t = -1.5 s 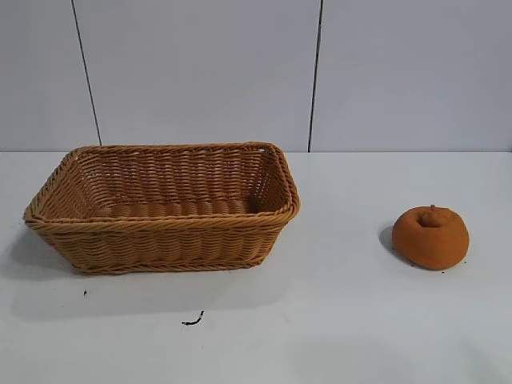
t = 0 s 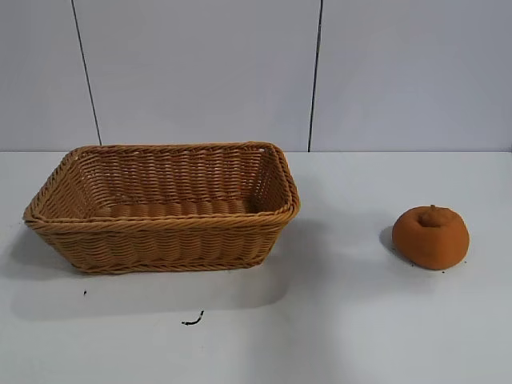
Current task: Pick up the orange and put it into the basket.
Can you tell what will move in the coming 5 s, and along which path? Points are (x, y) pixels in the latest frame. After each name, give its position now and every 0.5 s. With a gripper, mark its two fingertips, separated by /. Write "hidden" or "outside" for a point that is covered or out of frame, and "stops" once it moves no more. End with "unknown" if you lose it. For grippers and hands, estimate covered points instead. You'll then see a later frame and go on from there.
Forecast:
soft orange toy: (430, 238) (434, 239) (433, 237) (403, 146) (283, 67) (183, 165) (161, 204) (159, 214) stops
black robot gripper: outside outside (408, 238)/(458, 234) (396, 148)/(422, 138) (275, 70)/(304, 58) (177, 171)/(203, 159) (145, 187)/(207, 177) (221, 151)/(298, 146) (359, 117)/(432, 118) (418, 145)/(499, 149) (506, 150)/(510, 154)

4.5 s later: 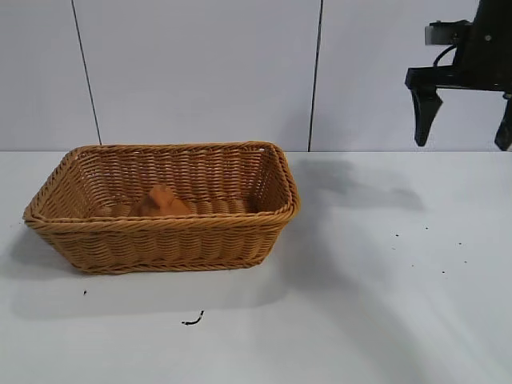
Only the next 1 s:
black robot gripper: (421, 146)/(502, 150) (506, 150)/(510, 154) outside

